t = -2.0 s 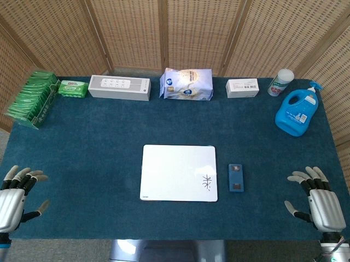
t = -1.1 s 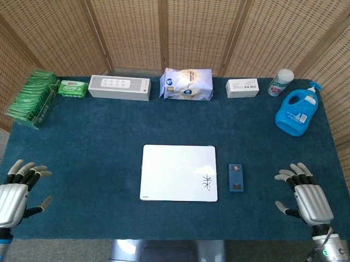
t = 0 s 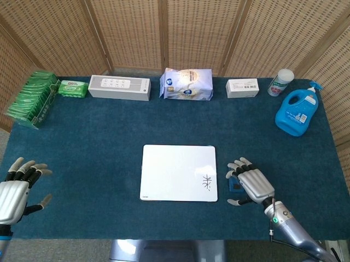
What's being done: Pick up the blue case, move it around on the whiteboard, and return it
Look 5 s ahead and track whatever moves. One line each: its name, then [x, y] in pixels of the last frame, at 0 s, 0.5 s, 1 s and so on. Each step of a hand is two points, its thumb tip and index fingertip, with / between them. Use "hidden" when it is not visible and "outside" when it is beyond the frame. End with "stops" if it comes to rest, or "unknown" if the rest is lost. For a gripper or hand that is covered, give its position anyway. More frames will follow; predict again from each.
blue rectangular case (eraser): [236, 178] [236, 178] [236, 178] [239, 179] [243, 178] [243, 177] [243, 177] [243, 178] [244, 178] [244, 178] [239, 177]
right robot hand: [228, 200]/[226, 177] [220, 194]/[222, 174] [219, 189]/[223, 170] [227, 186]/[233, 168] [238, 185]/[247, 169] [239, 184]/[241, 162] [244, 189]/[241, 167] [246, 187]/[242, 167] [248, 186]/[244, 169] [247, 186]/[244, 170] [242, 185]/[240, 169]

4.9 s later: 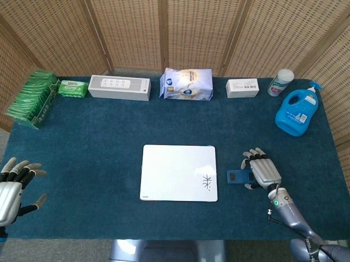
blue rectangular case (eraser): [242, 176] [231, 179] [202, 186] [199, 183] [197, 181] [202, 184] [203, 185] [200, 182] [200, 182] [203, 190] [202, 186]
left robot hand: [46, 194]/[46, 174] [48, 193]/[48, 172] [44, 193]/[43, 172] [39, 194]/[38, 173] [35, 195]/[34, 174] [36, 195]/[34, 173] [34, 195]/[33, 173] [31, 195]/[30, 174] [31, 195]/[30, 174] [35, 193]/[33, 172] [34, 194]/[33, 172]
right robot hand: [245, 185]/[242, 169] [235, 187]/[232, 170] [207, 194]/[203, 177] [204, 190]/[199, 175] [202, 188]/[197, 173] [207, 192]/[202, 176] [208, 193]/[203, 176] [205, 189]/[200, 174] [205, 189]/[200, 174] [208, 196]/[202, 181] [208, 192]/[202, 177]

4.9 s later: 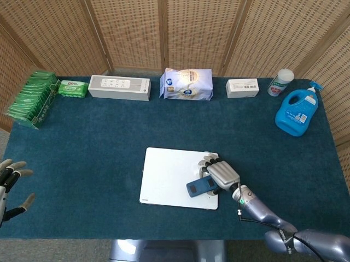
blue rectangular case (eraser): [202, 186] [204, 184] [208, 184] [212, 185] [208, 180] [210, 184] [213, 186] [214, 177] [212, 185] [206, 191] [202, 189]
right robot hand: [207, 193]/[201, 177] [209, 191]/[204, 176] [213, 192]/[208, 176] [217, 192]/[212, 177] [212, 187]/[208, 172] [215, 191]/[210, 176] [218, 194]/[214, 177] [218, 185]/[214, 169] [217, 192]/[212, 176] [211, 197]/[205, 182] [208, 196]/[202, 180]

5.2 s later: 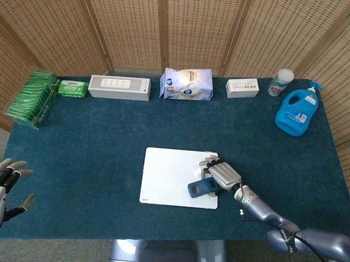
blue rectangular case (eraser): [203, 187] [203, 185] [206, 189] [203, 184] [203, 183] [208, 188] [208, 188] [207, 178] [211, 184] [213, 196] [211, 194]
right robot hand: [208, 194]/[203, 179] [209, 191]/[204, 176] [212, 196]/[207, 181] [208, 191]/[204, 176] [208, 190]/[204, 175] [213, 195]/[209, 180] [213, 195]/[208, 180] [212, 185]/[208, 170] [215, 191]/[211, 176] [218, 204]/[214, 188] [215, 201]/[212, 186]

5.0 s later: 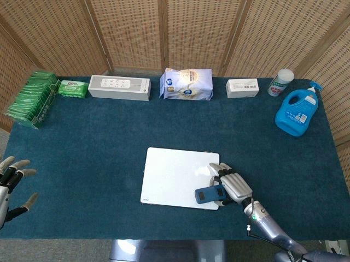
blue rectangular case (eraser): [211, 194] [211, 188] [213, 198] [212, 199] [210, 184] [215, 172] [221, 171] [234, 174] [238, 175] [236, 172] [238, 170]
left robot hand: [37, 193]/[36, 172] [36, 193]/[36, 172] [38, 193]/[37, 172] [38, 193]/[37, 172] [38, 193]/[36, 171] [44, 192]/[44, 170] [48, 192]/[48, 170] [51, 192]/[51, 171] [47, 192]/[47, 171] stops
right robot hand: [215, 201]/[212, 186] [215, 196]/[212, 180] [217, 206]/[214, 190] [216, 206]/[213, 191] [214, 192]/[211, 176] [218, 180]/[216, 164] [224, 180]/[222, 163] [237, 182]/[236, 166] [241, 183]/[240, 167] [238, 180]/[238, 164] [241, 178]/[240, 160]

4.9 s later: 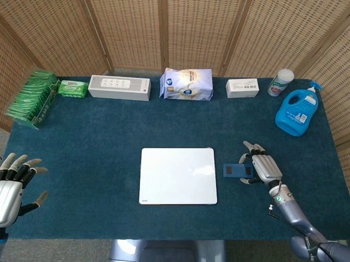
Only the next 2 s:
left robot hand: [47, 192]/[47, 170] [47, 190]/[46, 170] [44, 194]/[42, 173] [43, 201]/[41, 178] [45, 206]/[43, 183]
right robot hand: [240, 179]/[240, 163] [244, 176]/[242, 149] [259, 173]/[259, 149] [287, 186]/[290, 168] [294, 195]/[300, 176]

